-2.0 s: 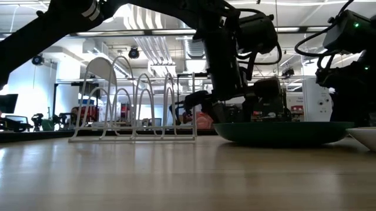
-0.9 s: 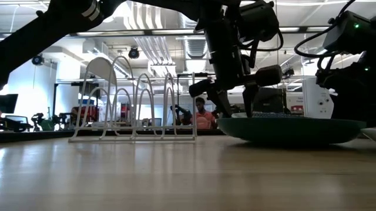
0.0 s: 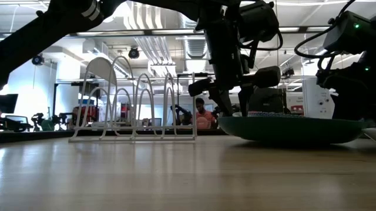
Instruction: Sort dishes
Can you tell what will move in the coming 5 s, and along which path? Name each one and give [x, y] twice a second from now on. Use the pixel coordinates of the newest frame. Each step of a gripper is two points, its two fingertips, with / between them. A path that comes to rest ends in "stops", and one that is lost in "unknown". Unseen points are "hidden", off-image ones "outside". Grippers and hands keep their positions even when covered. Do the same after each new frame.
green plate: [293, 131] [293, 134] [293, 134] [293, 134] [293, 134] [293, 134] [294, 134] [300, 135] [304, 135] stops
blue patterned dish: [280, 124] [278, 124] hidden hidden hidden hidden hidden [305, 126] hidden hidden hidden
robot's left gripper: [236, 119]/[246, 118] [235, 117]/[245, 117] [236, 117]/[246, 116] [234, 121]/[246, 120] [223, 123]/[242, 123] [228, 135]/[249, 134] [235, 140]/[254, 140] [245, 129]/[258, 128] [246, 125]/[257, 124] [248, 123]/[252, 122] [248, 123]/[252, 123]

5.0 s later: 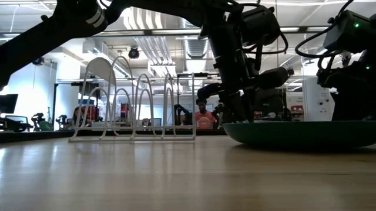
robot's left gripper: [248, 123]/[252, 123] [248, 123]/[251, 123] [251, 123]/[251, 123] [249, 119]/[249, 119] [241, 105]/[241, 105] [250, 100]/[250, 100] [221, 110]/[221, 110] [221, 113]/[221, 113] [225, 112]/[225, 112] [231, 128]/[231, 128] [227, 129]/[229, 129]
robot's right gripper: [333, 130]/[338, 131] [330, 125]/[335, 127] [329, 124]/[333, 126] [317, 111]/[320, 112] [312, 96]/[312, 97] [320, 118]/[320, 118] [314, 135]/[314, 135] [301, 133]/[301, 133] [325, 121]/[325, 121] [334, 120]/[334, 120] [333, 121]/[333, 121]

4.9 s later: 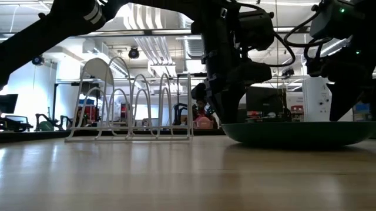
green plate: [300, 135] [298, 135] [305, 135] [311, 135] [310, 135] [300, 135] [296, 135] [292, 135] [296, 134] [316, 135] [317, 135]
robot's left gripper: [229, 130]/[230, 130] [227, 128]/[237, 125] [230, 131]/[241, 127] [245, 128]/[256, 124] [254, 128]/[267, 122] [249, 127]/[262, 121] [227, 135]/[239, 133] [237, 141]/[249, 138] [244, 137]/[255, 132] [253, 128]/[265, 121] [250, 128]/[258, 125]
robot's right gripper: [333, 120]/[333, 120] [332, 123]/[332, 123] [334, 118]/[334, 118] [330, 130]/[330, 130] [329, 136]/[329, 136] [321, 136]/[321, 136] [319, 132]/[319, 132] [317, 136]/[317, 136] [316, 136]/[316, 136] [307, 126]/[307, 126] [315, 118]/[315, 118]

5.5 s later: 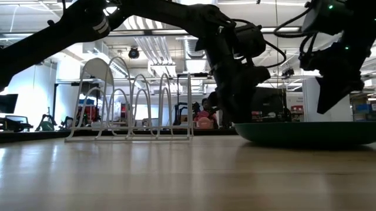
green plate: [312, 135] [307, 134] [302, 134] [299, 134] [296, 134] [284, 134] [283, 134] [282, 134] [280, 134] [291, 135] [296, 135]
robot's left gripper: [242, 129]/[248, 128] [227, 112]/[232, 111] [233, 115]/[238, 113] [235, 129]/[240, 127] [231, 128]/[237, 127] [223, 125]/[228, 125] [220, 125]/[227, 124] [221, 130]/[232, 128] [229, 132]/[241, 130] [238, 130]/[250, 125] [244, 126]/[255, 120]
robot's right gripper: [320, 113]/[320, 113] [317, 109]/[320, 112] [333, 119]/[338, 122] [325, 117]/[330, 120] [339, 99]/[345, 102] [357, 125]/[358, 125] [350, 138]/[350, 138] [348, 142]/[348, 142] [345, 141]/[345, 141] stops

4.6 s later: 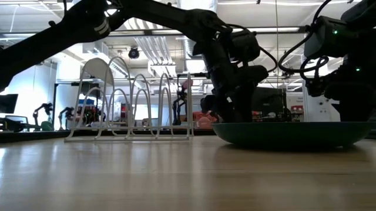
green plate: [293, 135] [296, 135] [298, 135] [297, 135] [297, 135] [294, 135] [291, 135] [289, 135] [287, 135] [283, 135] [282, 135]
robot's left gripper: [239, 130]/[250, 125] [244, 126]/[255, 119] [242, 126]/[252, 120] [234, 118]/[241, 113] [233, 120]/[239, 117] [233, 120]/[237, 118] [231, 121]/[236, 117] [209, 123]/[215, 121] [220, 121]/[230, 115] [212, 131]/[221, 129] [213, 123]/[223, 122]
robot's right gripper: [345, 142]/[345, 142] [344, 142]/[344, 142] [338, 133]/[338, 133] [306, 98]/[306, 98] [336, 73]/[336, 73] [337, 136]/[336, 136] [319, 136]/[319, 136] [316, 138]/[316, 138] [313, 139]/[313, 139] [311, 139]/[311, 139] [310, 140]/[310, 140]

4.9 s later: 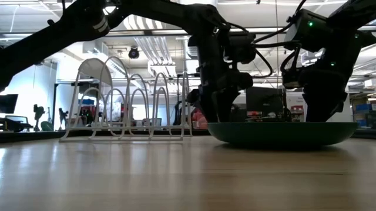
green plate: [283, 135] [282, 135] [281, 135] [280, 135] [280, 135] [298, 135] [309, 135] [310, 135] [308, 135] stops
robot's left gripper: [215, 128]/[225, 127] [211, 120]/[221, 121] [222, 114]/[233, 114] [219, 127]/[230, 128] [223, 138]/[233, 139] [230, 134]/[240, 135] [244, 132]/[255, 131] stops
robot's right gripper: [310, 140]/[310, 140] [309, 140]/[309, 140] [310, 140]/[310, 140] [310, 140]/[310, 140] [309, 140]/[309, 140] [301, 133]/[301, 133] [295, 126]/[295, 126] [320, 106]/[320, 106] [341, 123]/[341, 123] [340, 139]/[340, 139] [335, 139]/[335, 139]

